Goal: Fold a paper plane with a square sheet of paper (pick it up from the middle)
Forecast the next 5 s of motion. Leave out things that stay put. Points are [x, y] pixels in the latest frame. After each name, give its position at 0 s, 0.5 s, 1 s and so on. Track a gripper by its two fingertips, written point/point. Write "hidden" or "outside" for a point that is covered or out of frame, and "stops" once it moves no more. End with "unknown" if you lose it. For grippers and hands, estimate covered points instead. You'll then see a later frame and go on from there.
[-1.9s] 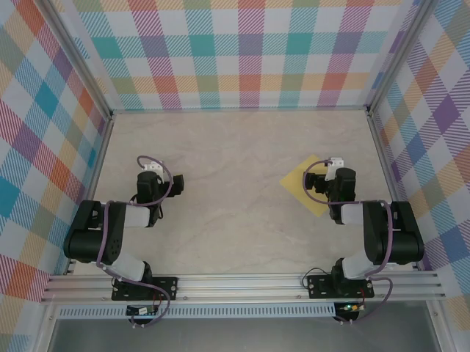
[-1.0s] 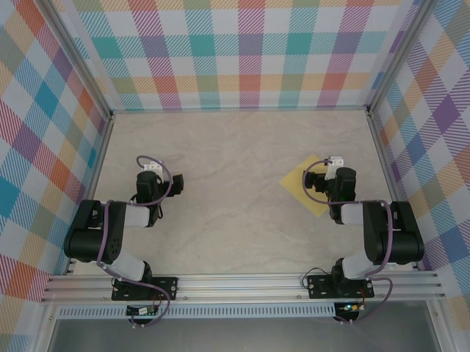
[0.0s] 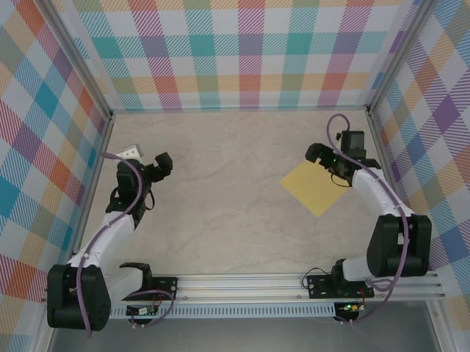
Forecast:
yellow square paper sheet: [316, 184] [316, 184] [316, 184] [310, 186] [281, 188] [281, 188] [269, 198] [267, 200] stops
robot's left gripper: [140, 165]/[164, 155] [153, 184]/[170, 169] [182, 187]/[199, 175] [203, 191]/[223, 183] [215, 192]/[234, 184] [211, 197]/[231, 188] [206, 199]/[225, 190] [205, 200]/[225, 192] [207, 200]/[227, 192] [205, 199]/[225, 190] [209, 199]/[228, 189]
robot's right gripper: [310, 153]/[332, 165] [300, 160]/[317, 174] [290, 161]/[307, 174] [278, 166]/[296, 177] [248, 184]/[267, 190] [260, 186]/[281, 191] [248, 198]/[268, 200] [260, 198]/[284, 201] [262, 205]/[284, 208] [261, 208]/[286, 211] [259, 194]/[284, 195]

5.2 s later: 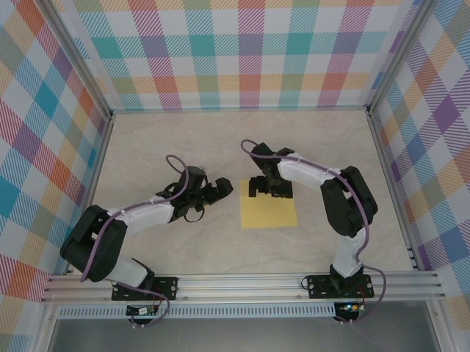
yellow square paper sheet: [268, 202] [268, 202] [268, 202] [268, 202] [268, 202] [268, 202] [268, 202] [268, 202] [265, 201] [251, 193] [235, 190]
robot's left gripper: [211, 199]/[230, 188] [212, 201]/[231, 190] [212, 201]/[231, 191] [212, 201]/[231, 191] [212, 200]/[231, 190] [212, 201]/[231, 191] [213, 201]/[231, 191] [213, 201]/[231, 191] [212, 202]/[231, 191] [208, 200]/[227, 189] [201, 195]/[219, 183]
robot's right gripper: [256, 196]/[281, 196] [255, 198]/[280, 199] [255, 200]/[280, 200] [255, 199]/[280, 200] [256, 200]/[279, 200] [253, 200]/[278, 200] [254, 201]/[279, 201] [256, 201]/[277, 201] [258, 201]/[270, 201] [245, 188]/[254, 190] [237, 188]/[244, 192]

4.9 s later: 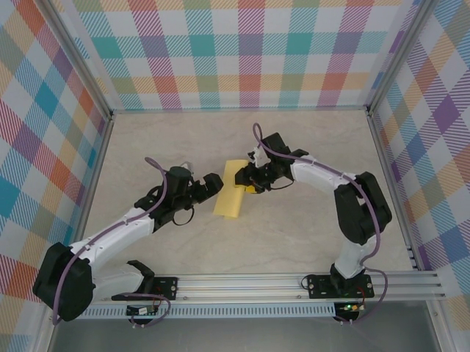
yellow square paper sheet: [232, 188] [243, 194] [247, 198] [249, 197] [246, 193] [246, 194] [249, 196] stops
robot's left gripper: [201, 193]/[220, 182] [206, 196]/[225, 182] [214, 190]/[232, 176] [217, 192]/[235, 178] [222, 195]/[240, 183] [220, 196]/[238, 184] [229, 197]/[240, 190] [232, 199]/[243, 192] [239, 196]/[248, 191] [241, 195]/[248, 190] [245, 193]/[246, 192]
robot's right gripper: [235, 185]/[242, 189] [245, 189]/[252, 194] [250, 193]/[257, 198] [253, 193]/[262, 198] [252, 193]/[260, 197] [249, 189]/[256, 193] [251, 190]/[261, 196] [254, 192]/[266, 198] [256, 192]/[267, 199] [257, 189]/[268, 198] [259, 189]/[270, 198]

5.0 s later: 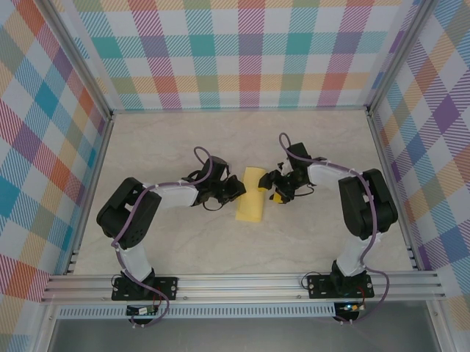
robot's left gripper: [245, 193]/[246, 192] [245, 193]/[246, 192] [239, 195]/[245, 191] [216, 189]/[228, 182] [215, 192]/[226, 185] [215, 192]/[227, 186] [215, 192]/[227, 186] [216, 193]/[228, 187] [220, 193]/[229, 188] stops
robot's right gripper: [259, 189]/[270, 198] [258, 191]/[267, 199] [259, 195]/[267, 201] [257, 195]/[268, 201] stops

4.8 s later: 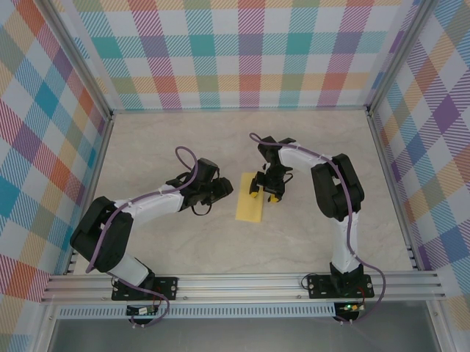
robot's left gripper: [220, 194]/[229, 189] [220, 194]/[229, 189] [220, 195]/[230, 190] [233, 193]/[233, 193] [242, 193]/[242, 193] [246, 194]/[246, 194] [244, 198]/[244, 198] stops
robot's right gripper: [254, 197]/[269, 201] [254, 197]/[269, 201] [254, 198]/[269, 201] [254, 198]/[269, 201] [254, 198]/[269, 202] [254, 198]/[269, 202] [254, 198]/[269, 202] [256, 184]/[270, 189] [254, 190]/[256, 191] [258, 196]/[260, 197] [260, 200]/[262, 201]

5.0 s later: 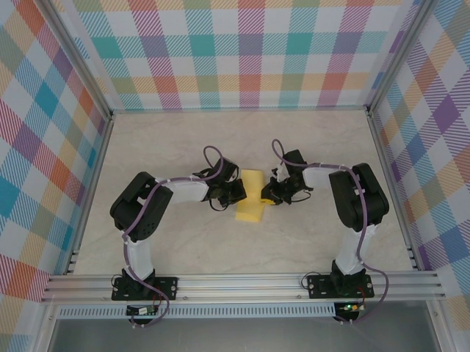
robot's right gripper: [260, 200]/[262, 201] [258, 198]/[259, 199] [260, 205]/[261, 206] [257, 208]/[258, 208] [258, 210]/[258, 211] [257, 217]/[258, 218] [257, 218]/[258, 219] [257, 223]/[258, 224] [258, 188]/[259, 189] [258, 189]/[259, 189] [261, 193]/[262, 194]

